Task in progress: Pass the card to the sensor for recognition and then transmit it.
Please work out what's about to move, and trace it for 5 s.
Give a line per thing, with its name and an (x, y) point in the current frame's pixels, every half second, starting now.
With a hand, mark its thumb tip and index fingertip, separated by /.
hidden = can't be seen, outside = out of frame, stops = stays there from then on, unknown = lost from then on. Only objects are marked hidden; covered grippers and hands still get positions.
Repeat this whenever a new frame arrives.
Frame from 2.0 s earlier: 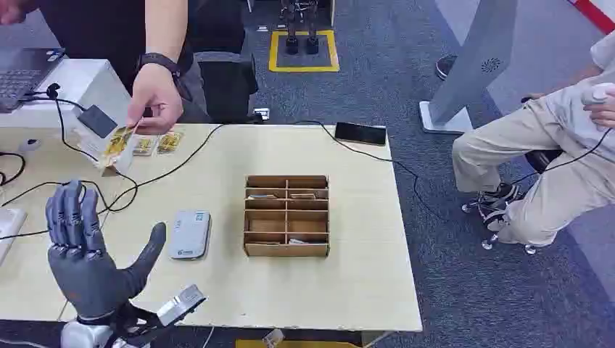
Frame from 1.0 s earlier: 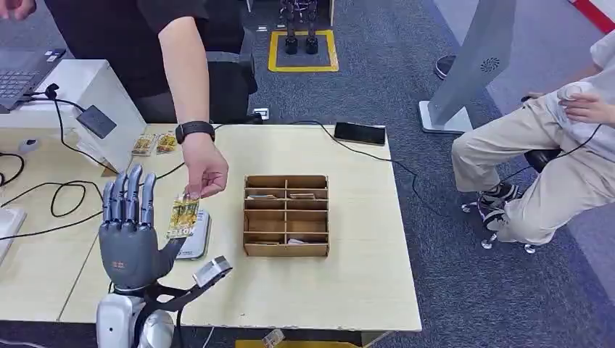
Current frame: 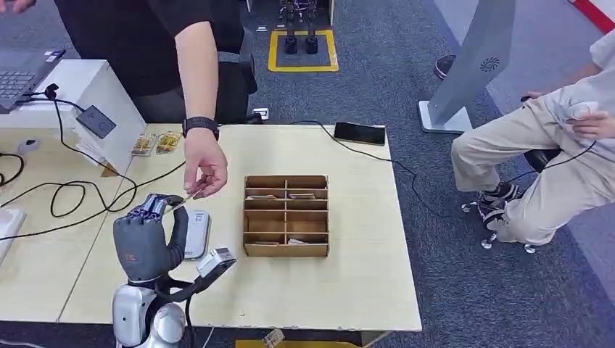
yellow printed card: (181, 204) (168, 207) (127, 220) hidden hidden hidden hidden (200, 215) (212, 221) (224, 226) (226, 230)
yellow printed card: (264, 244) (264, 244) (264, 244) (264, 244) (264, 244) (264, 244) (264, 244) (264, 244) (269, 246) (275, 249) (277, 247)
gray card reader: (190, 235) (190, 235) (190, 235) (190, 235) (190, 235) (190, 235) (190, 235) (191, 234) (199, 230) (207, 226) (210, 222)
robot hand: (181, 208)/(178, 200) (169, 212)/(167, 204) (130, 226)/(128, 221) (139, 237)/(138, 230) (155, 239)/(153, 232) (172, 223)/(170, 215) (184, 213)/(182, 206) (202, 219)/(197, 211) (214, 225)/(210, 216) (227, 230)/(224, 222) (229, 234)/(224, 224)
standing person's right hand (image side), with watch: (189, 190)/(196, 196) (157, 132)/(163, 136) (134, 96)/(138, 101) (126, 94)/(131, 99) (129, 92)/(133, 97) (129, 94)/(134, 100) (140, 106)/(148, 112) (161, 195)/(172, 213) (174, 194)/(183, 215) (186, 194)/(193, 216) (192, 191)/(197, 214)
standing person's left hand (image side): (29, 4)/(17, 12) outside outside outside outside outside outside outside outside outside (77, 40)/(70, 42)
seated person's hand: (583, 115)/(568, 121) (605, 160)/(592, 169) (593, 162)/(579, 172) (574, 153)/(560, 163) (544, 141)/(531, 149) (534, 136)/(521, 144) (530, 137)/(518, 145) (525, 147)/(514, 156) (528, 146)/(517, 156) (531, 145)/(519, 156) (535, 140)/(525, 151)

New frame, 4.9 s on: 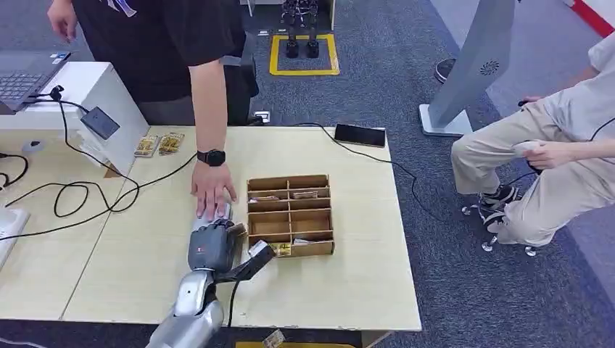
yellow printed card: (230, 231) (212, 227) (203, 223) (192, 207) (195, 174) (194, 156) (187, 146) (175, 141) (169, 145) stops
gray card reader: (211, 224) (203, 213) (209, 205) (219, 207) (223, 219) stops
robot hand: (233, 235)/(229, 225) (214, 233)/(208, 222) (207, 230)/(194, 219) (194, 213)/(183, 204) (202, 181)/(191, 172) (203, 163)/(192, 155) (202, 154)/(185, 147) (210, 157)/(173, 150) (226, 189)/(184, 148) (277, 263)/(259, 188) (293, 289)/(287, 206)
standing person's right hand (image side), with watch: (193, 193)/(199, 216) (189, 183)/(190, 206) (199, 175)/(198, 194) (205, 180)/(207, 199) (209, 183)/(212, 201) (208, 154)/(211, 161) (201, 143)/(205, 148) (174, 128)/(182, 134) (161, 140)/(168, 153) (238, 168)/(245, 182) (272, 226)/(284, 233)
standing person's left hand (image side): (74, 37)/(66, 40) (90, 48)/(83, 50) (93, 52)/(86, 55) (94, 52)/(86, 54) (95, 48)/(88, 52) (90, 53)/(83, 57) (81, 56)/(74, 62) (76, 58)/(70, 63) outside (89, 55)/(83, 60) outside
seated person's hand: (532, 143)/(523, 154) (544, 129)/(532, 139) (552, 99)/(536, 108) (542, 85)/(524, 99) (534, 76)/(518, 89) (536, 74)/(520, 90) (564, 72)/(547, 90) (611, 74)/(603, 88) outside outside (606, 64)/(601, 71)

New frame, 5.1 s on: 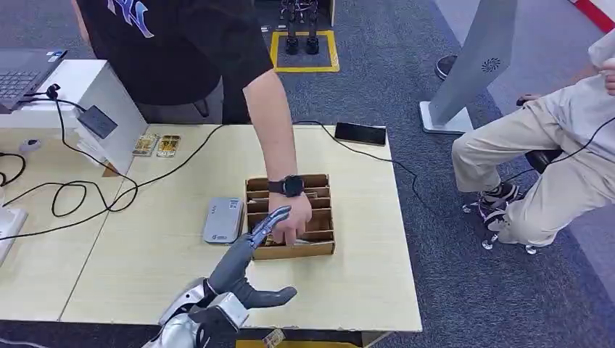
robot hand: (294, 291)/(289, 209) (296, 274)/(300, 210) (299, 267)/(302, 207) (294, 262)/(297, 207) (285, 262)/(291, 211) (269, 251)/(266, 200) (265, 245)/(265, 226) (266, 241)/(267, 230) (266, 237)/(268, 228) (266, 233)/(269, 225) (238, 198)/(241, 191)
standing person's right hand (image side), with watch: (276, 239)/(289, 244) (276, 244)/(292, 255) (243, 184)/(252, 194) (236, 169)/(245, 181) (236, 166)/(246, 181) (234, 163)/(246, 180) (234, 162)/(246, 180) (233, 163)/(246, 181) (233, 164)/(245, 183) (233, 165)/(245, 185) (252, 170)/(262, 183)
seated person's hand: (606, 64)/(601, 71) (601, 65)/(594, 74) (590, 77)/(579, 82) (578, 89)/(564, 96) (565, 100)/(550, 107) (558, 107)/(544, 116) (556, 110)/(542, 119) (568, 92)/(554, 99) (582, 69)/(569, 74) (596, 46)/(583, 49) (590, 49)/(577, 54)

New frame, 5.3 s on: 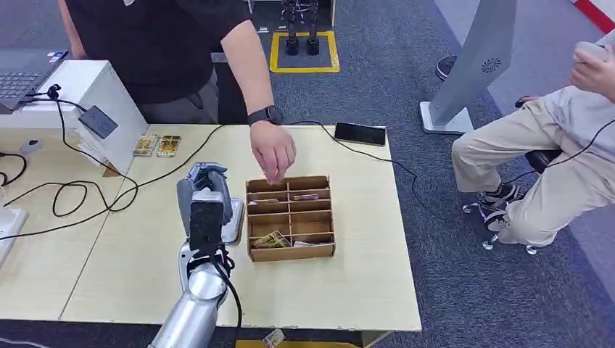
yellow printed card: (271, 241) (268, 242) hidden (272, 247) (271, 245) (270, 238) (268, 227) (267, 218) stops
brown compartment organizer: (290, 218) (290, 218) (290, 218) (290, 218) (290, 217) (288, 211) (287, 201) (286, 193) stops
robot hand: (221, 177)/(224, 170) (234, 170)/(188, 136) (246, 184)/(192, 136) (252, 198)/(215, 150) (250, 206)/(231, 161) (252, 207)/(241, 162) (259, 208)/(258, 162) (264, 209)/(271, 162) (263, 213)/(274, 167) (261, 218)/(276, 173) (260, 230)/(278, 185)
standing person's right hand (image side), with watch: (264, 173)/(272, 183) (277, 237)/(290, 243) (269, 248)/(283, 256) (268, 203)/(277, 210) (266, 176)/(275, 180) (260, 173)/(272, 176) (256, 161)/(266, 165) (251, 152)/(262, 156) stops
standing person's left hand (image side): (86, 58)/(79, 63) (104, 57)/(96, 62) (102, 57)/(92, 62) (103, 58)/(93, 64) (101, 60)/(90, 65) outside outside outside outside outside outside
seated person's hand: (587, 51)/(574, 57) (584, 59)/(573, 66) (575, 65)/(562, 79) (567, 69)/(554, 85) (563, 71)/(552, 84) (562, 70)/(552, 83) (562, 69)/(552, 82) (560, 70)/(551, 83) (555, 80)/(545, 92) (551, 90)/(540, 100) (544, 96)/(534, 105)

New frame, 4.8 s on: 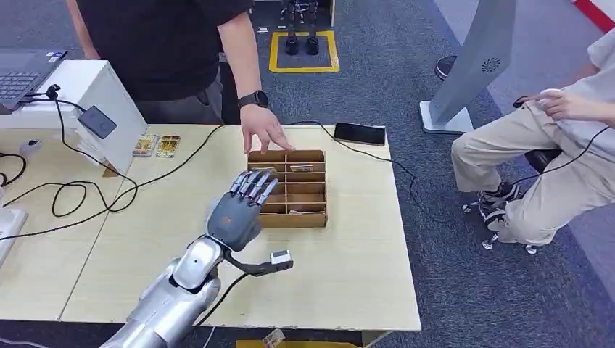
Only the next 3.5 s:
yellow printed card: (268, 214) (268, 214) (268, 215) (269, 219) (272, 221) (258, 205) (232, 177) (206, 147)
robot hand: (260, 225)/(277, 181) (260, 237)/(279, 192) (264, 226)/(268, 210) (266, 225)/(269, 214) (270, 226)/(273, 217) (252, 208)/(251, 199) (226, 181)/(222, 171) (203, 153)/(196, 141)
standing person's right hand (image side), with watch: (246, 152)/(264, 154) (247, 152)/(264, 154) (246, 153)/(264, 155) (244, 157)/(261, 159) (242, 157)/(258, 163) (242, 147)/(270, 161) (232, 140)/(258, 153) (215, 142)/(224, 147)
seated person's hand: (548, 93)/(537, 103) (538, 99)/(529, 108) (535, 100)/(526, 110) (536, 95)/(526, 105) (556, 79)/(545, 90) (563, 68)/(551, 76) (566, 62)/(550, 74) (570, 60)/(550, 80)

